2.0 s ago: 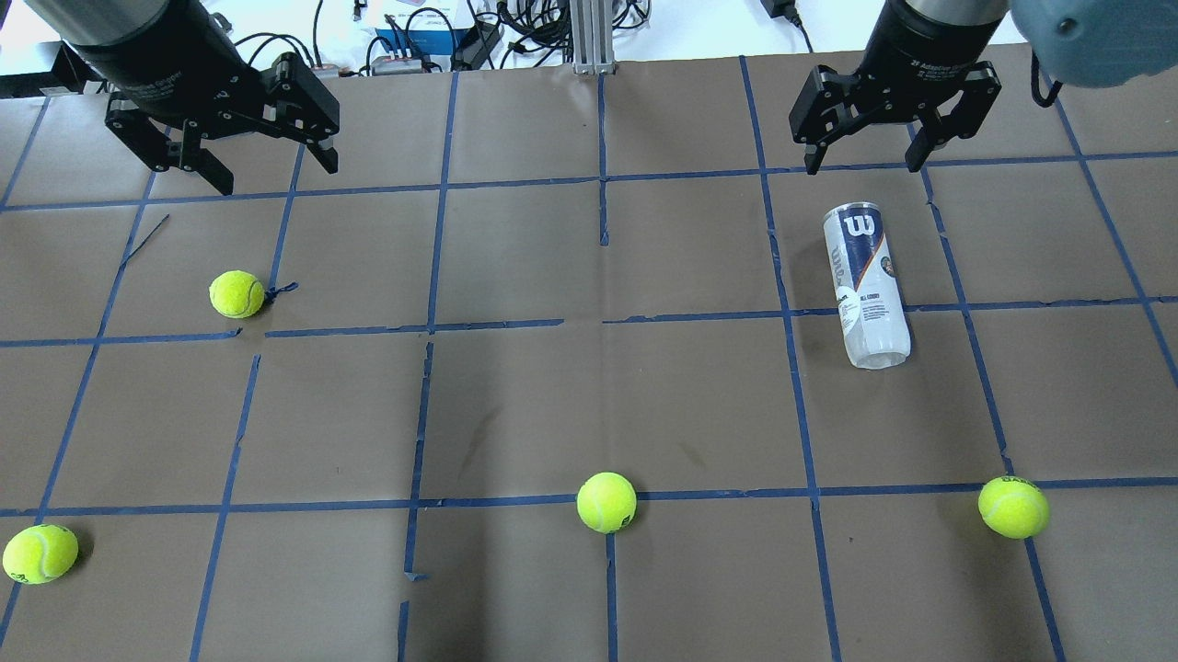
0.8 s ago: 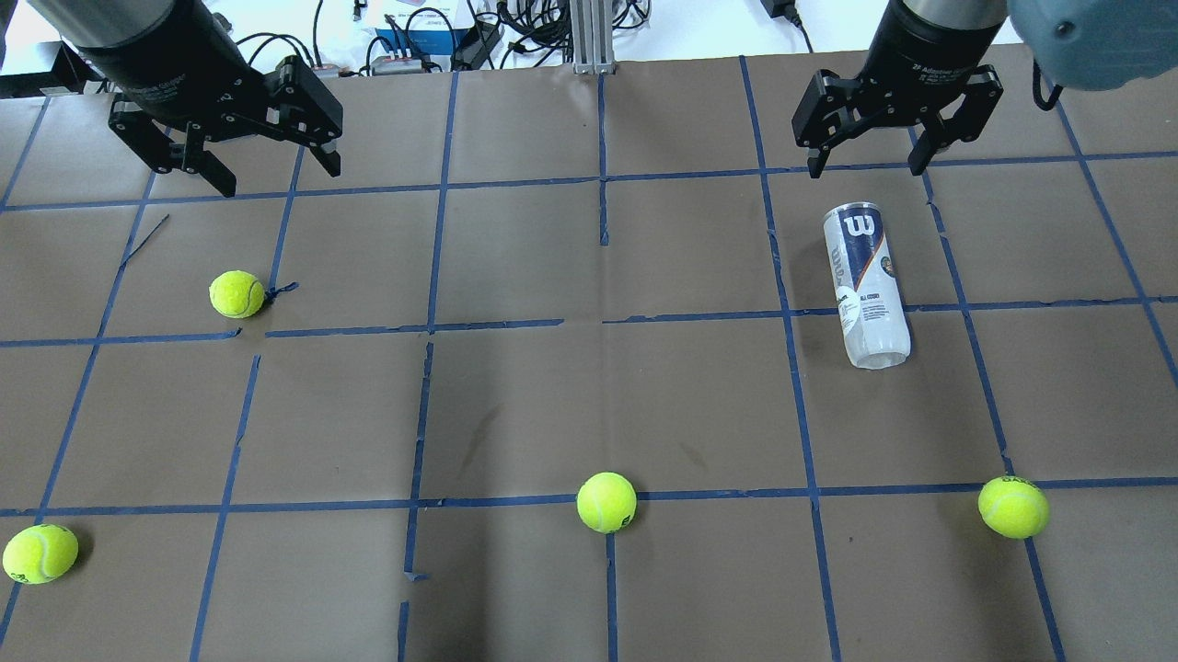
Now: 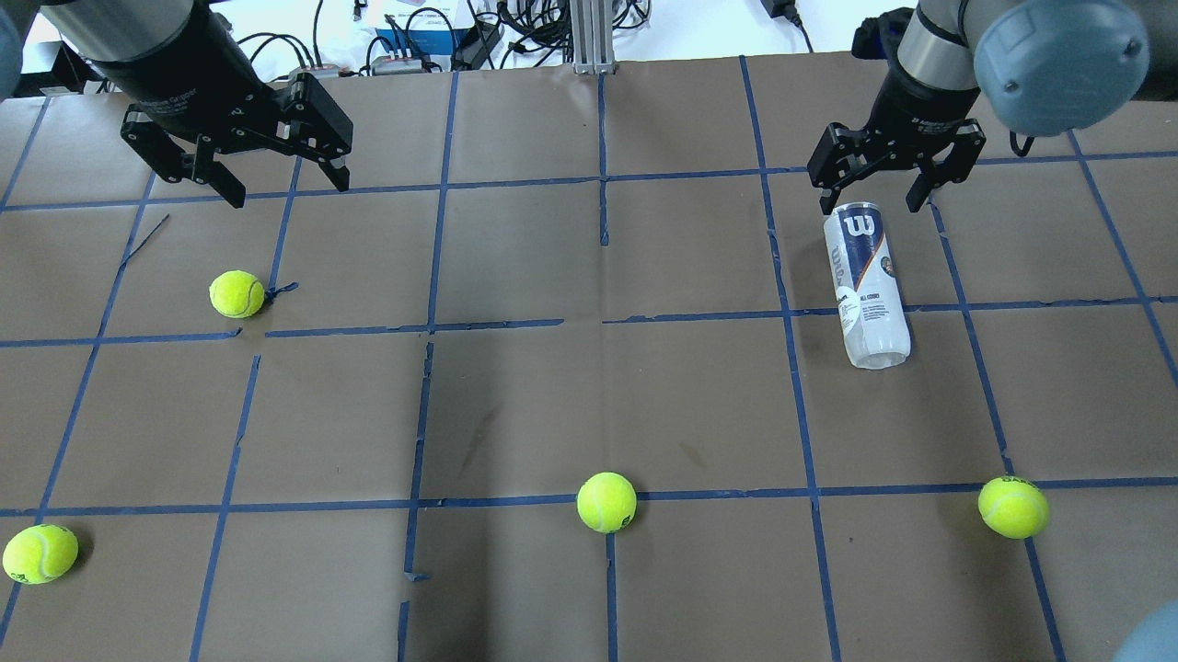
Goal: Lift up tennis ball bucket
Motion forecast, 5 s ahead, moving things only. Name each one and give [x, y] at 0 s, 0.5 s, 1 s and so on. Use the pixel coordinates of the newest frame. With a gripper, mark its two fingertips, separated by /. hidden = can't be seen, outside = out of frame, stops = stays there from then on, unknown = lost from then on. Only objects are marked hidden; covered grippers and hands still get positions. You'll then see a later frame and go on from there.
white Wilson tennis ball can: [867, 285] [867, 285] [867, 285] [867, 285] [868, 282] [844, 261] [773, 221] [695, 197] [632, 190] [617, 198] [617, 206]
robot's right gripper: [829, 207]/[909, 205] [838, 242]/[909, 241] [834, 258]/[900, 258] [831, 266]/[894, 264] [839, 268]/[884, 267] [828, 251]/[871, 247] [741, 213]/[777, 193] [655, 208]/[676, 175] [605, 206]/[616, 168] [593, 218]/[596, 180] [599, 235]/[602, 184]

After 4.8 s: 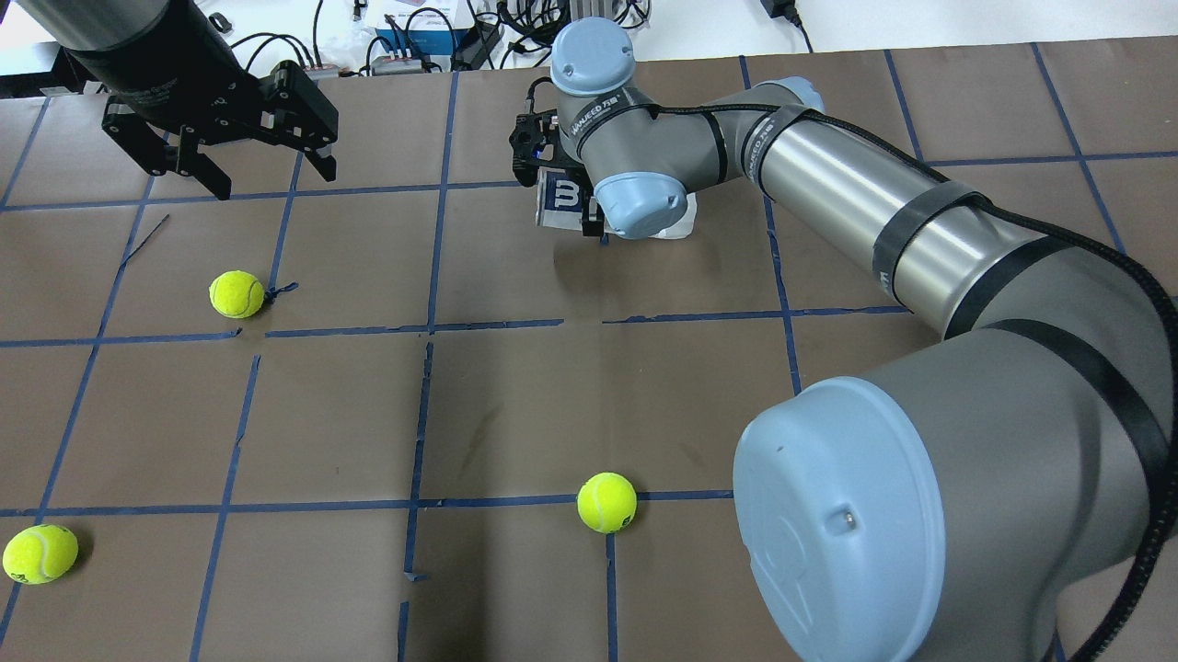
white Wilson tennis ball can: [617, 204] [617, 208] [618, 212] [618, 217] [618, 217] [618, 217] [621, 215] [627, 210] [613, 175] [557, 133] [483, 131]
robot's left gripper: [233, 191]/[329, 174] [235, 192]/[329, 174] [287, 203]/[368, 179] [382, 192]/[442, 162] [447, 199]/[497, 166] [519, 209]/[558, 171] [543, 224]/[576, 187] [558, 214]/[580, 188] [572, 152]/[573, 150] [522, 90]/[524, 87] [468, 78]/[472, 76]
robot's right gripper: [597, 226]/[599, 184] [600, 237]/[602, 181] [609, 173]/[624, 111] [679, 128]/[731, 76] [793, 173]/[875, 147] [835, 192]/[925, 177] [826, 181]/[922, 181] [803, 178]/[898, 183] [793, 174]/[888, 178] [803, 169]/[898, 173] [815, 168]/[910, 172]

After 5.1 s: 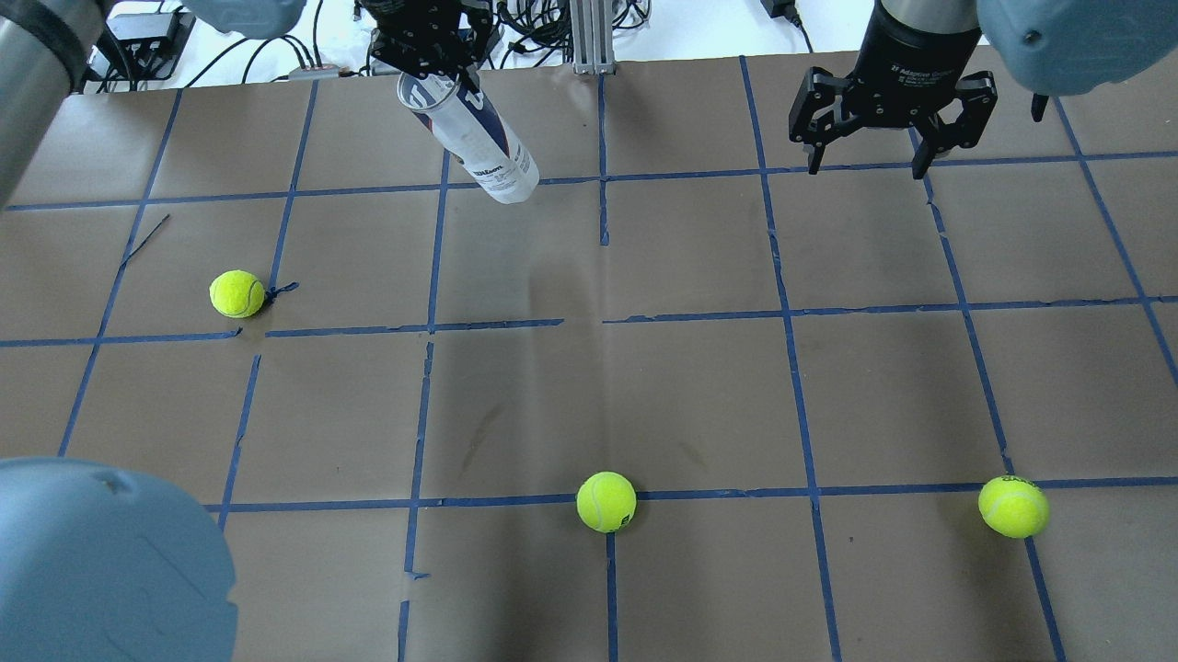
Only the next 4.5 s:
white Wilson tennis ball can: [469, 134] [491, 151] [502, 171] [497, 179] [487, 182] stops
robot's left gripper: [469, 86]/[473, 85] [509, 123]/[513, 123] [525, 146]/[528, 147] [523, 153]/[530, 155] [499, 136]/[529, 145] [384, 110]/[462, 127] [301, 157]/[396, 159] [267, 226]/[366, 222] [263, 216]/[363, 208] [251, 214]/[350, 204]

